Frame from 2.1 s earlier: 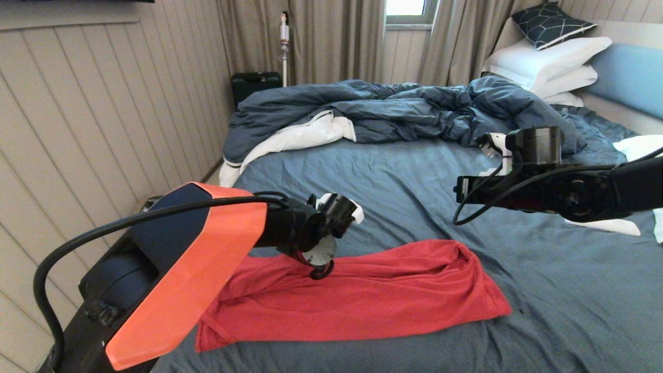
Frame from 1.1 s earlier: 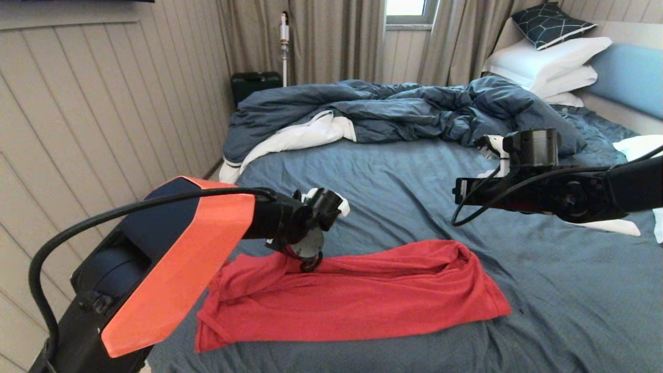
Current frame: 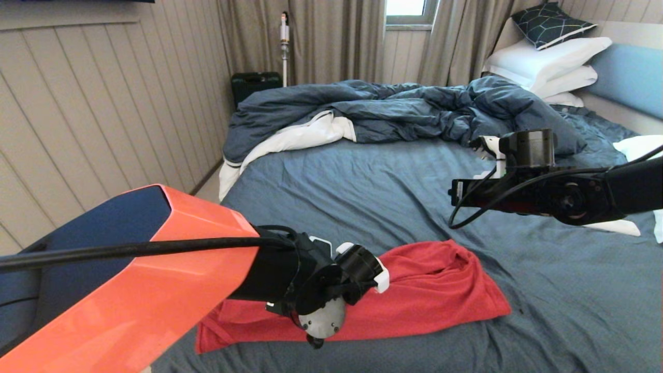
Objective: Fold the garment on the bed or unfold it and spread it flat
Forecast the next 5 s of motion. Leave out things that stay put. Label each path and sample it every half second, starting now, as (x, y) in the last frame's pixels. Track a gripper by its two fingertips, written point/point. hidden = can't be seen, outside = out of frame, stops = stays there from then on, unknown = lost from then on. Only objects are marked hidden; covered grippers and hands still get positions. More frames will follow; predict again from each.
robot's left gripper: (292, 295)/(293, 295) (296, 286)/(297, 286) (288, 280)/(302, 283) (267, 259)/(304, 264) (275, 260)/(285, 261) (275, 272)/(276, 272) (260, 286)/(261, 286) (257, 299)/(258, 299) (266, 325)/(268, 325) (245, 277)/(246, 277) (202, 255)/(203, 255)
robot's right gripper: (451, 190)/(452, 190) (450, 191)/(451, 191) (450, 193)/(451, 193) (449, 193)/(451, 193) (450, 192)/(451, 192) (449, 193)/(450, 193) (447, 195)/(448, 195) (446, 196)/(447, 196) (445, 197)/(447, 197) (442, 201)/(443, 201) (439, 223)/(441, 223)

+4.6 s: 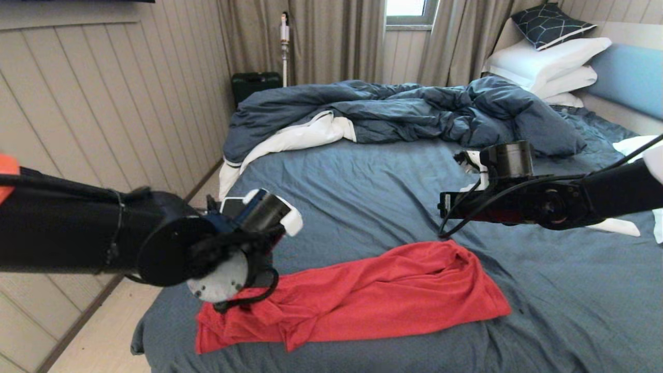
robot's left gripper: (235, 266)/(236, 265) (194, 257)/(195, 256) (210, 263)/(211, 263) (229, 274)/(230, 273) (207, 257)/(208, 257) (188, 262)/(189, 261) (191, 267)/(192, 266) stops
robot's right gripper: (440, 205)/(442, 205) (440, 227)/(441, 227) (435, 242)/(436, 242) (439, 243)/(441, 243) (449, 251)/(450, 251) (479, 260)/(495, 260) (466, 272)/(501, 271) (450, 274)/(491, 272) (441, 275)/(470, 273) (448, 273)/(450, 273) (449, 271)/(451, 271)

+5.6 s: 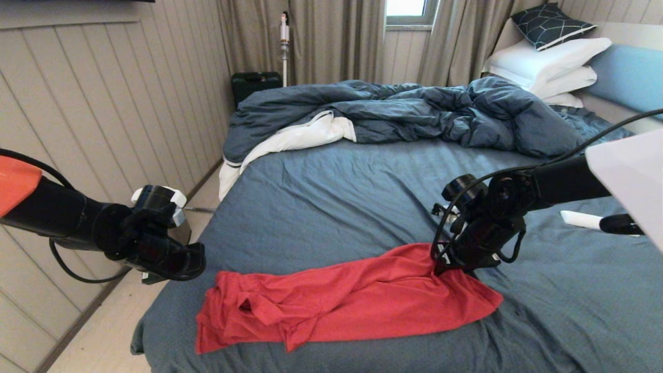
red T-shirt: (350, 299) (349, 299) (348, 299) (351, 298) (370, 295) (426, 290) (435, 289) (421, 289) (398, 295) (389, 296) (386, 298)
robot's right gripper: (439, 273)/(463, 271) (430, 277)/(466, 273) (433, 279)/(456, 276) (448, 268)/(451, 268) (477, 259)/(480, 259) (529, 256)/(533, 256) (549, 235)/(553, 235) (441, 231)/(445, 231) (369, 258)/(373, 257) (342, 285)/(345, 283) (328, 288)/(354, 270)

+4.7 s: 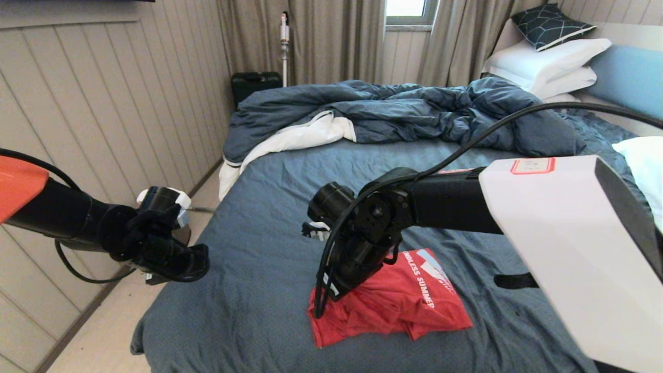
robot's left gripper: (198, 274)/(199, 274) (198, 274)/(199, 274) (197, 275)/(198, 275) (197, 276)/(198, 276) (197, 274)/(198, 274) (197, 273)/(198, 273) (196, 273)/(197, 272) (186, 255)/(187, 255) (104, 215)/(105, 215) (33, 321)/(35, 321) outside
robot's right gripper: (335, 293)/(347, 284) (335, 274)/(365, 255) (393, 284)/(395, 283) (385, 317)/(387, 316) (364, 321)/(365, 320) (329, 288)/(330, 287) (330, 288)/(332, 287) (365, 260)/(366, 259) (564, 199)/(566, 199) outside outside

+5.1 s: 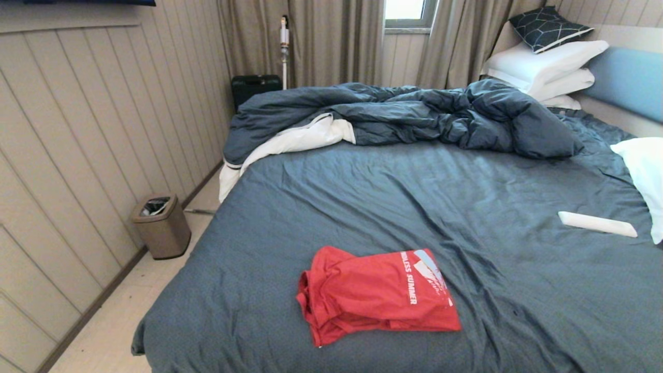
robot's left gripper: outside (18, 367)/(20, 367) outside outside outside outside stops

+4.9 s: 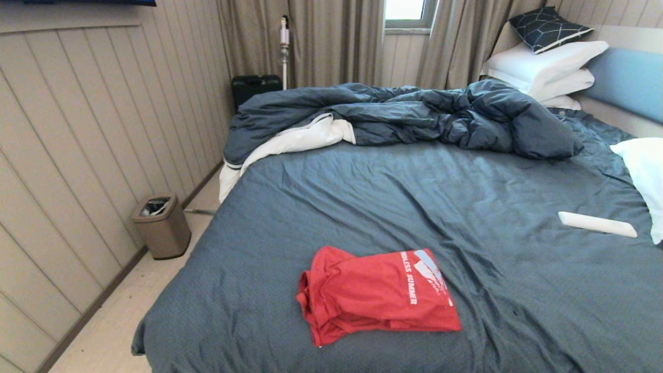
red T-shirt: (376, 293) (376, 293) (376, 293) (376, 293) (376, 293) (376, 293) (376, 293) (376, 293) (376, 293) (381, 291) (390, 288)
robot's right gripper: outside outside outside (646, 348)/(648, 347) (529, 238)/(530, 238) (422, 262)/(423, 262) (351, 281)/(367, 270) (315, 291)/(346, 268) (306, 294)/(342, 267) (324, 285)/(333, 278) (352, 246)/(354, 245)

